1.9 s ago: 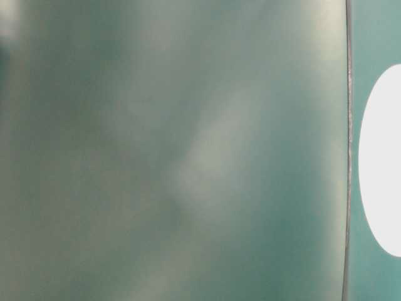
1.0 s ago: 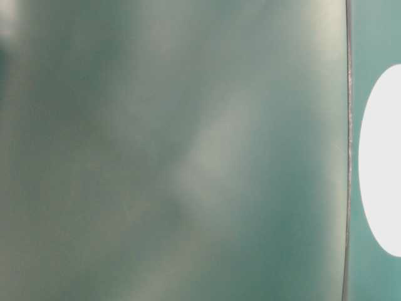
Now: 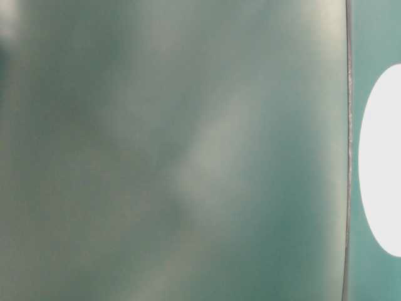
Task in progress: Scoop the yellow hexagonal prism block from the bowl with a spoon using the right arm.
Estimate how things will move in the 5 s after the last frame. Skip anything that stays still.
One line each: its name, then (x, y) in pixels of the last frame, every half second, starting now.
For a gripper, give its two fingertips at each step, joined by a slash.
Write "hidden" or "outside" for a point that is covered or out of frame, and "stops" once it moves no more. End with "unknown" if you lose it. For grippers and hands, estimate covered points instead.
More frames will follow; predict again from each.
red plastic spoon: hidden hidden hidden hidden (394, 28) (353, 41) (302, 56) (310, 65) (338, 86) (344, 89) (350, 88)
robot's right gripper: outside outside outside outside outside outside (260, 17)/(270, 27) (275, 47)/(284, 49) (306, 77)/(310, 76) (320, 89)/(320, 86) (325, 88)/(323, 84)

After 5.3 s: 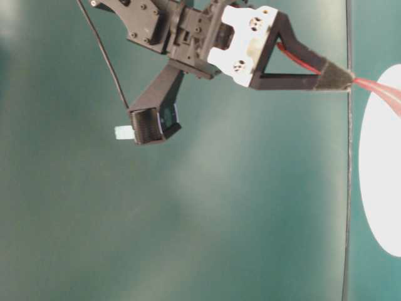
red plastic spoon: (354, 82) (357, 78) (365, 85) (374, 93) (382, 100) (356, 109) (328, 119) (301, 128) (323, 84) (346, 77) (359, 69)
robot's right gripper: (346, 84)/(341, 81) (360, 87)/(354, 82) (379, 100)/(370, 94) (385, 115)/(376, 108) (395, 130)/(384, 122) (396, 147)/(385, 136) (338, 153)/(334, 142) (274, 123)/(278, 116) (299, 81)/(303, 72) (323, 74)/(324, 64) (361, 83)/(358, 72)

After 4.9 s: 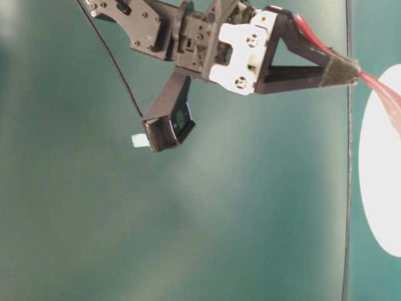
red plastic spoon: (357, 73) (363, 62) (365, 83) (368, 120) (319, 153) (293, 128) (321, 90) (362, 40) hidden hidden hidden
robot's right gripper: (349, 83)/(348, 72) (380, 93)/(374, 80) (382, 121)/(375, 107) (367, 149)/(362, 133) (294, 155)/(298, 139) (263, 130)/(271, 117) (288, 95)/(292, 84) (318, 40)/(321, 37) outside outside outside

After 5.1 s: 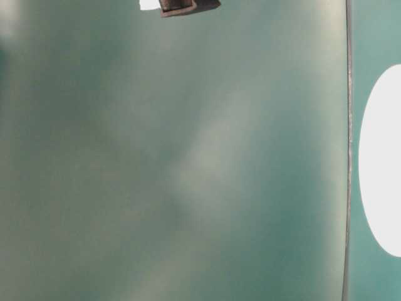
robot's right gripper: outside outside outside/(332, 5) outside outside outside outside outside outside outside outside

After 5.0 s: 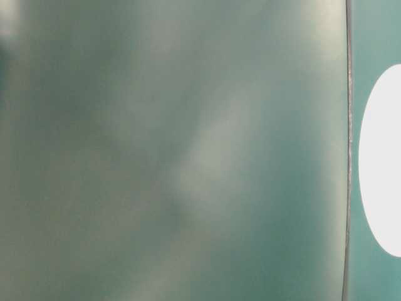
red plastic spoon: hidden (392, 55) (354, 59) (335, 72) (355, 83) (362, 79) (372, 81) (389, 99) (382, 120) (372, 130) (359, 117)
robot's right gripper: outside outside (315, 13)/(314, 23) (291, 48)/(295, 51) (318, 74)/(317, 75) (349, 73)/(344, 74) (375, 87)/(366, 86) (386, 106)/(376, 104) (375, 128)/(365, 124) (361, 145)/(353, 139) (328, 137)/(324, 132)

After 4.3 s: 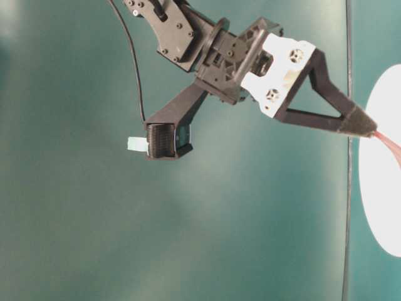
red plastic spoon: (377, 134) (364, 122) (351, 109) (351, 95) (354, 76) (362, 77) (362, 112) (362, 148) (364, 161) (370, 150) (366, 142)
white bowl: (383, 160) (383, 160) (383, 160) (383, 160) (383, 160) (383, 160) (382, 164) (381, 169) (380, 173) (381, 169) (382, 164)
robot's right gripper: (366, 140)/(357, 135) (360, 144)/(352, 138) (306, 104)/(309, 99) (325, 81)/(328, 73) (340, 70)/(336, 63) (366, 79)/(358, 71) (377, 111)/(369, 100) (364, 156)/(357, 143) (360, 180)/(354, 164) (361, 168)/(356, 154) (355, 143)/(351, 132)

